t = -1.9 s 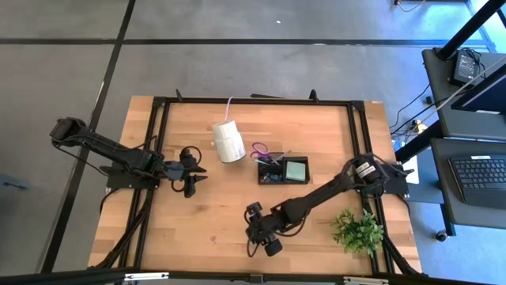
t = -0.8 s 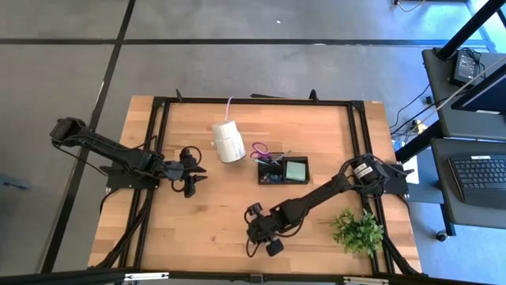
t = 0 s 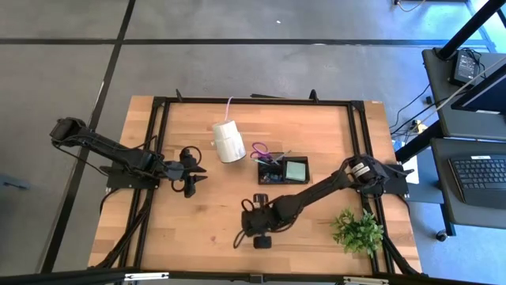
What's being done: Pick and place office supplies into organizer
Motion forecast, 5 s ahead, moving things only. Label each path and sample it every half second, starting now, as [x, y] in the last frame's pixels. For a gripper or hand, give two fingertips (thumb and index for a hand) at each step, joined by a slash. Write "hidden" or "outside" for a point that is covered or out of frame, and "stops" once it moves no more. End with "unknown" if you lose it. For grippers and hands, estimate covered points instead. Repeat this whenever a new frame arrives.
robot's left gripper: [207, 172]/[207, 177] [207, 172]/[207, 177] [207, 172]/[207, 177] [207, 172]/[207, 177] [207, 172]/[207, 177] [207, 172]/[208, 177] [211, 178]/[210, 185] [213, 183]/[210, 192] [217, 207]/[213, 217] [213, 236]/[206, 243] [213, 233]/[204, 237]
robot's right gripper: [252, 226]/[252, 223] [265, 188]/[265, 185] [271, 177]/[271, 174] [273, 177]/[273, 173] [272, 180]/[273, 173] [267, 181]/[268, 173] [251, 184]/[252, 176] [251, 183]/[253, 174] [257, 190]/[258, 183] [259, 195]/[259, 187] [259, 195]/[259, 187]

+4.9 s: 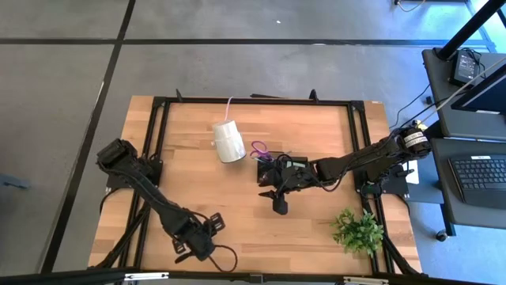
robot's left gripper: [212, 234]/[204, 238] [217, 237]/[209, 242] [217, 236]/[209, 240] [217, 236]/[210, 241] [218, 237]/[210, 242] [215, 237]/[210, 241] [214, 236]/[209, 240] [213, 237]/[211, 238] [232, 222]/[231, 224] [265, 180]/[266, 183] [268, 173]/[269, 176]
robot's right gripper: [259, 195]/[259, 187] [259, 196]/[259, 188] [259, 196]/[259, 188] [259, 196]/[259, 188] [259, 196]/[259, 188] [259, 196]/[259, 188] [259, 196]/[259, 188] [259, 196]/[259, 188] [266, 189]/[266, 181] [280, 182]/[279, 174] [281, 183]/[280, 175]

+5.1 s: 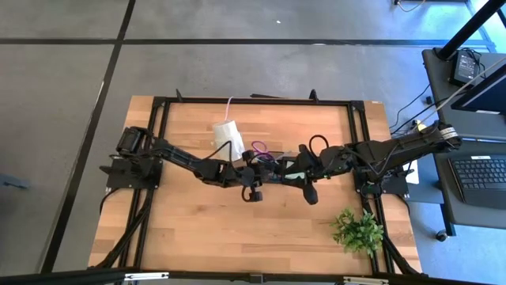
robot's left gripper: [269, 172]/[270, 175] [268, 173]/[269, 175] [268, 172]/[269, 176] [270, 172]/[271, 177] [244, 150]/[245, 155] [201, 137]/[202, 140] [185, 137]/[185, 139] [184, 136]/[185, 138] [194, 143]/[195, 145] [196, 144]/[197, 146] [194, 140]/[195, 141]
robot's right gripper: [281, 183]/[281, 175] [281, 183]/[281, 175] [281, 183]/[281, 175] [281, 183]/[281, 175] [288, 172]/[287, 163] [312, 162]/[311, 154] [331, 158]/[329, 150] [335, 158]/[333, 151] [328, 159]/[327, 152] [323, 163]/[321, 155] [320, 148]/[322, 142]

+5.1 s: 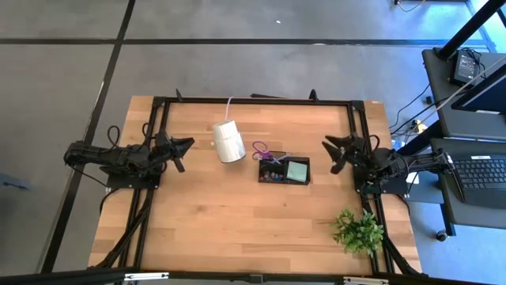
human hand: outside outside outside outside outside outside [502, 254]/[495, 249] [494, 232]/[488, 228] [486, 211]/[480, 206] [483, 202]/[478, 197] [484, 203]/[478, 197]

